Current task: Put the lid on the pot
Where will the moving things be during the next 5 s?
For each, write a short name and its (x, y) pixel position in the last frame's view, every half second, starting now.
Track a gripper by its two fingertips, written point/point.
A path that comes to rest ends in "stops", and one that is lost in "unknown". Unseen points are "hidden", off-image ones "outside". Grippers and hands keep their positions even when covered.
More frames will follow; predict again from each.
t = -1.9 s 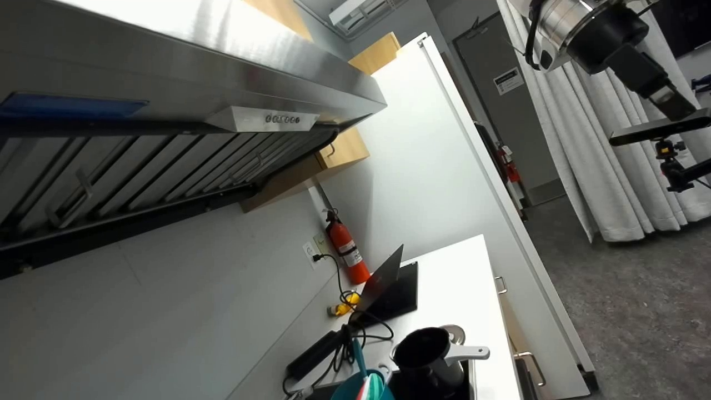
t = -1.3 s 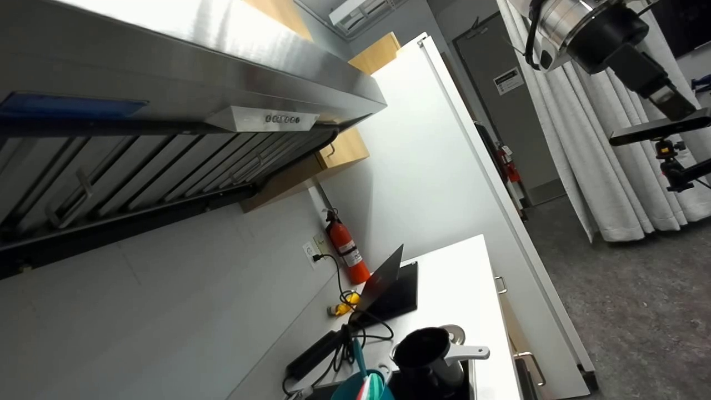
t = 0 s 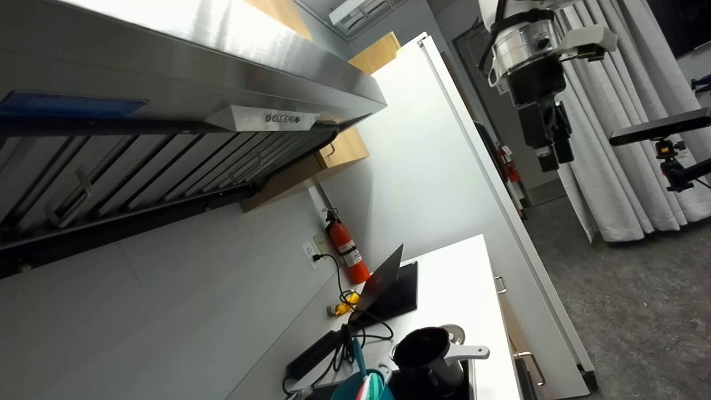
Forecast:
gripper: (568, 161)/(554, 169) (520, 183)/(505, 196) (498, 197)/(483, 212) (497, 199)/(481, 214) (495, 211)/(479, 227) (466, 226)/(447, 244) (450, 234)/(430, 252) (457, 249)/(438, 269) (462, 253)/(446, 275) stops

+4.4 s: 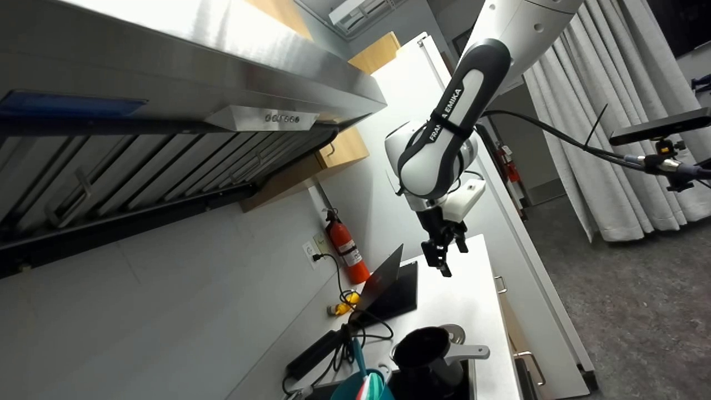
black pot with grey handle: (429, 362) (429, 362) (429, 362) (429, 362) (429, 362) (429, 362) (432, 361) (443, 346) (445, 334) (454, 328) (461, 330)
gripper: (465, 252)/(450, 275) (464, 253)/(449, 275) (449, 255)/(432, 277) (442, 289)/(425, 313) (449, 302)/(434, 328) (444, 302)/(430, 328) (443, 307)/(431, 334) (443, 311)/(430, 337) (443, 316)/(430, 340) (438, 325)/(432, 337) (435, 329)/(432, 334)

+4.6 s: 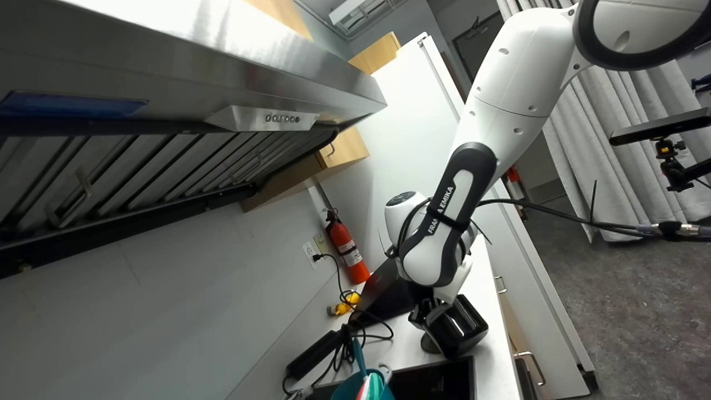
black pot with grey handle: (455, 327) (462, 331) (469, 335) (474, 341) stops
round glass lid: (443, 339) (429, 334) (414, 329) (401, 328) (395, 334) (388, 325) (392, 314) (412, 317) (408, 312) (416, 304) (434, 303)
gripper: (437, 327)/(432, 336) (435, 329)/(432, 334) (418, 322)/(415, 326) (395, 319)/(392, 323) (390, 327)/(387, 332) (381, 317)/(378, 320) (383, 300)/(380, 303) (406, 306)/(403, 310) (399, 303)/(397, 308) (406, 293)/(404, 297) (425, 293)/(423, 297)

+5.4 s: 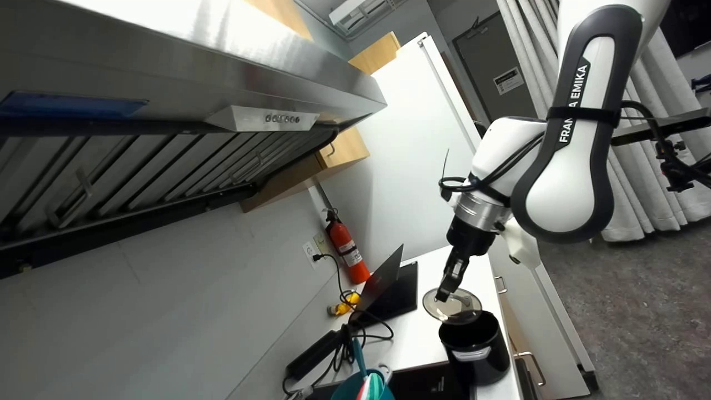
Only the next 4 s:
round glass lid: (452, 306) (463, 309) (460, 314) (459, 319) (468, 323) stops
gripper: (442, 295)/(441, 300) (452, 298)/(451, 303) (448, 305)/(447, 310) (445, 305)/(444, 311) (446, 292)/(444, 308) (450, 281)/(447, 309) stops

